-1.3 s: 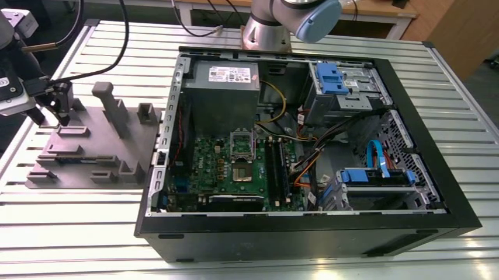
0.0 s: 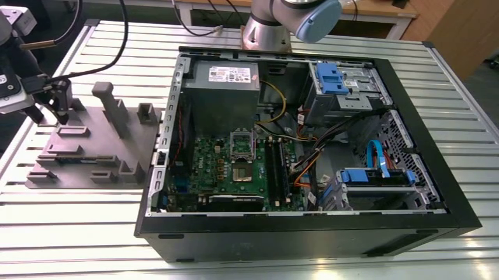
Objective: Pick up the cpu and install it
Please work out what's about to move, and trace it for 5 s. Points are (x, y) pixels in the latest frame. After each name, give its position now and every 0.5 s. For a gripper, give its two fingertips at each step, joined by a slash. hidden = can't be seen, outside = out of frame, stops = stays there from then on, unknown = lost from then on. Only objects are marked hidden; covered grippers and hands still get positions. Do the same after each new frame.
square silver CPU: (48, 118) (48, 118) (47, 117) (47, 117) (47, 116) (46, 115) (45, 114) (44, 114) (43, 112) stops
gripper: (66, 125)/(45, 124) (65, 124)/(44, 123) (65, 123)/(44, 123) (65, 123)/(43, 123) (64, 122)/(43, 122) (64, 122)/(42, 121) (63, 121)/(41, 120) (62, 120)/(40, 119) (61, 119)/(39, 118) stops

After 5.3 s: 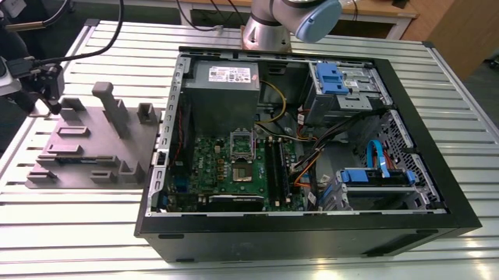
square silver CPU: (40, 109) (39, 108) (38, 107) (38, 107) (37, 106) (36, 105) (36, 104) (34, 103) (33, 101) (31, 100) (30, 98)
gripper: (58, 115)/(36, 115) (58, 114)/(35, 114) (57, 113)/(34, 113) (56, 113)/(34, 112) (56, 112)/(33, 112) (55, 111)/(32, 111) (54, 110)/(31, 110) (54, 109)/(30, 109) (52, 108)/(29, 107) (51, 106)/(27, 105) (50, 104)/(26, 104)

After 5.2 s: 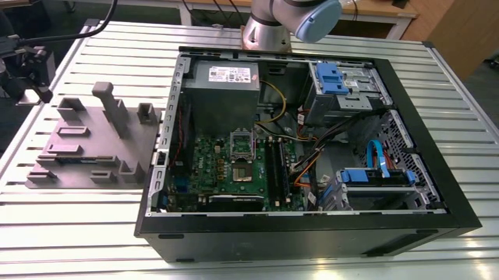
square silver CPU: (30, 97) (29, 97) (28, 96) (27, 95) (26, 93) (24, 91) (23, 89) (21, 87) (19, 84) stops
gripper: (49, 104)/(26, 103) (49, 103)/(25, 102) (48, 102)/(24, 102) (47, 102)/(23, 101) (46, 100)/(22, 100) (45, 98)/(20, 97) (43, 96)/(18, 95) (41, 94)/(17, 93) (39, 91)/(14, 90) stops

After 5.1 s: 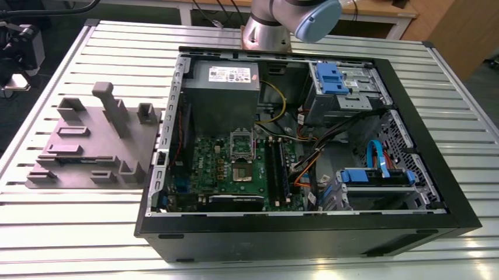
square silver CPU: (17, 82) (16, 81) (14, 80) (12, 76) (9, 72) (6, 68) (3, 64) (1, 61) stops
gripper: (38, 89)/(13, 89) (37, 89)/(12, 88) (36, 87)/(10, 86) (33, 83)/(7, 82) (30, 79)/(4, 78) (27, 76)/(0, 75) (24, 72)/outside (21, 68)/outside stops

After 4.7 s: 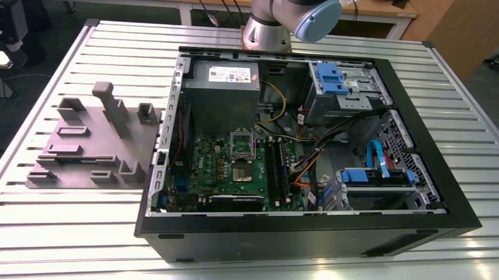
square silver CPU: (1, 60) (4, 59) (5, 59) (7, 59) (7, 59) (8, 59) (10, 59) (11, 59) stops
gripper: (22, 68)/outside (22, 68)/outside (27, 68)/outside (28, 68)/(1, 67) (29, 68)/(1, 67) (30, 69)/(3, 67) (31, 69)/(4, 67) (32, 69)/(4, 68) stops

